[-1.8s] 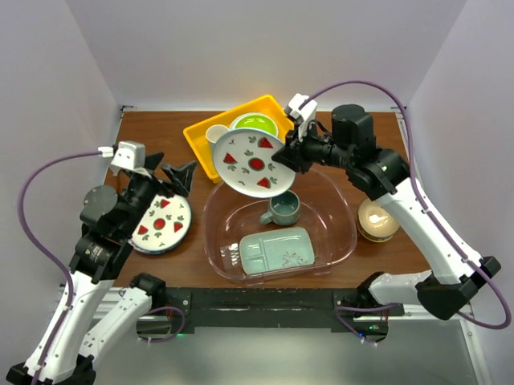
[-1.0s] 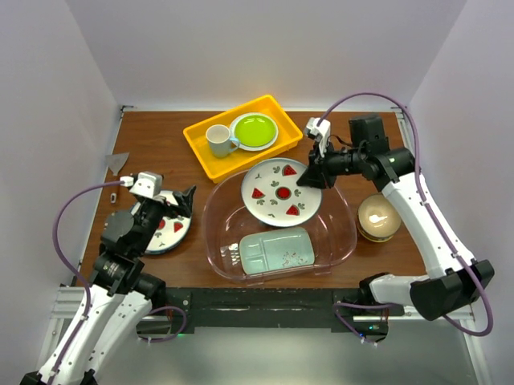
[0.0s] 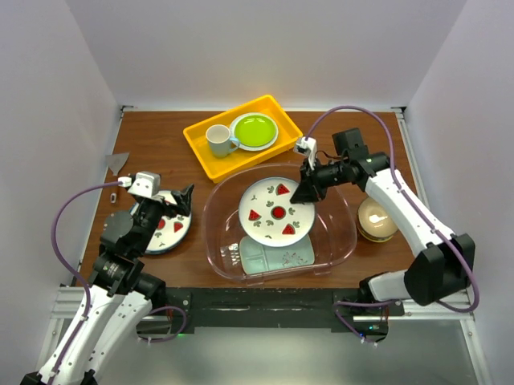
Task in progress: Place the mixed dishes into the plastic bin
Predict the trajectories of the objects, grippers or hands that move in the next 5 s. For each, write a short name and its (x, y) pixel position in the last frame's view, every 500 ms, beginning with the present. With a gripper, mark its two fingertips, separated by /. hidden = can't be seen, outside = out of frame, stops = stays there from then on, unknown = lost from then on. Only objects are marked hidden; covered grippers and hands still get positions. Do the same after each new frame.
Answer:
white watermelon-pattern plate: (277, 212) (264, 230) (258, 240) (254, 243) (251, 245) stops
robot's right gripper: (291, 200)/(291, 198) (276, 216)/(276, 215) (267, 229)/(267, 227) (261, 232)/(261, 230) (260, 232)/(260, 231) (259, 233)/(260, 230) (260, 234)/(262, 229) (261, 234)/(264, 228) (261, 234)/(266, 225) (263, 234)/(268, 223) (267, 234)/(273, 218)

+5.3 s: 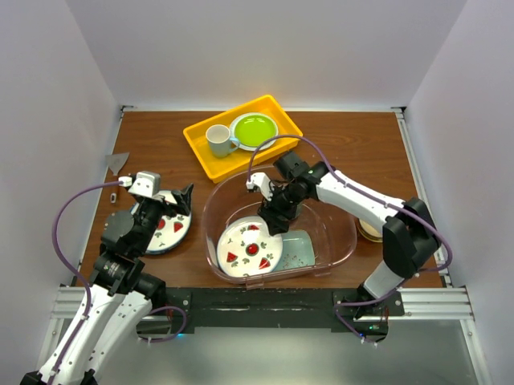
robot's left gripper: (161, 175)/(192, 183) (161, 175)/(192, 183) (162, 175)/(193, 183) (160, 175)/(191, 182) (159, 176)/(191, 182) (160, 177)/(191, 183) (163, 179)/(194, 184) (166, 181)/(195, 183) (166, 186)/(195, 184) (165, 190)/(194, 187) (163, 191)/(192, 187)
robot's right gripper: (271, 234)/(275, 216) (282, 223)/(287, 199) (299, 198)/(311, 175) (312, 179)/(331, 158) (325, 173)/(349, 157) (324, 176)/(347, 160) stops

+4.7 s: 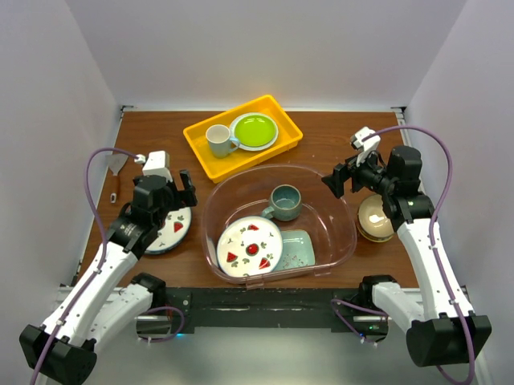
white watermelon-pattern plate: (159, 222) (159, 222) (159, 222) (159, 222) (159, 222) (159, 222) (159, 222) (159, 222) (158, 222) (152, 217) (155, 212)
robot's left gripper: (164, 191)/(193, 188) (162, 191)/(192, 187) (162, 192)/(191, 188) (161, 192)/(191, 188) (161, 192)/(191, 188) (161, 193)/(190, 188) (162, 198)/(190, 193) (171, 199)/(191, 197) (174, 204)/(189, 203) (176, 195)/(176, 195) (179, 183)/(180, 183)

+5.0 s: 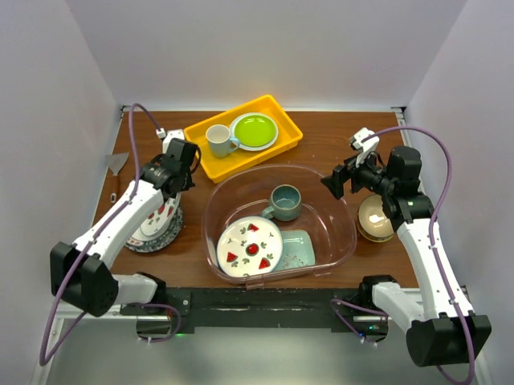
white watermelon-pattern plate: (155, 212) (158, 201) (167, 186) (176, 174) (205, 176) (223, 178) (240, 181) (250, 184) (257, 179) (263, 174) (261, 169)
robot's left gripper: (179, 182)/(180, 182) (175, 172)/(176, 172) (182, 158)/(182, 158) (192, 160)/(192, 160) (221, 170)/(221, 170) (239, 175)/(239, 175) (257, 183)/(257, 183) (268, 188)/(268, 189) (280, 188)/(281, 189) (290, 187)/(291, 188) (289, 184)/(297, 195)
robot's right gripper: (322, 179)/(344, 161) (322, 179)/(344, 161) (313, 188)/(329, 167) (300, 188)/(312, 165) (290, 170)/(302, 150) (288, 158)/(304, 146) (291, 150)/(311, 145) (293, 147)/(313, 145) (286, 156)/(305, 160) (278, 168)/(290, 174) (285, 168)/(286, 169)

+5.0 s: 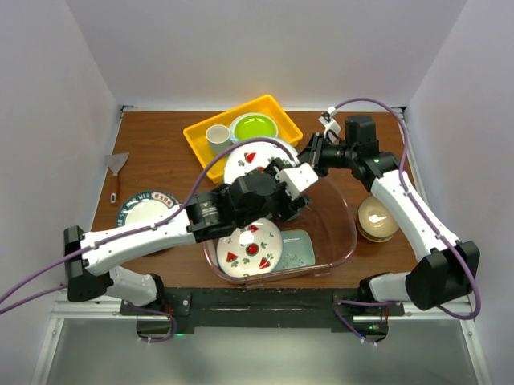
white watermelon-pattern plate: (261, 168) (270, 182) (261, 200) (256, 217) (250, 234) (248, 236) (247, 239) (248, 241) (249, 245) stops
robot's left gripper: (286, 177)/(301, 199) (228, 151)/(256, 173) (183, 171)/(214, 184) (164, 177)/(198, 185) stops
robot's right gripper: (286, 168)/(287, 169) (290, 174)/(291, 174) (279, 189)/(280, 188) (269, 206)/(270, 205) (263, 220)/(265, 219) (260, 223)/(267, 218) (263, 235)/(271, 222) (268, 241)/(275, 223) (272, 246)/(278, 226) (277, 240)/(282, 216) (304, 206)/(316, 180)

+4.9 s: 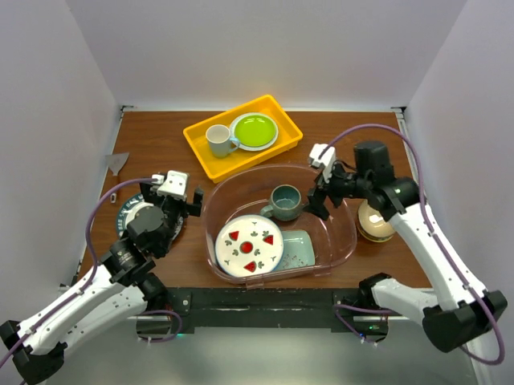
robot's left gripper: (165, 177)/(198, 185) (166, 179)/(199, 186) (170, 187)/(202, 192) (173, 194)/(204, 195) (172, 197)/(203, 197) (171, 198)/(202, 198) (171, 199)/(202, 198) (171, 199)/(202, 198) (168, 197)/(198, 193) (164, 195)/(193, 187) (161, 201)/(181, 193)
robot's right gripper: (302, 208)/(314, 182) (310, 195)/(328, 173) (316, 191)/(337, 171) stops

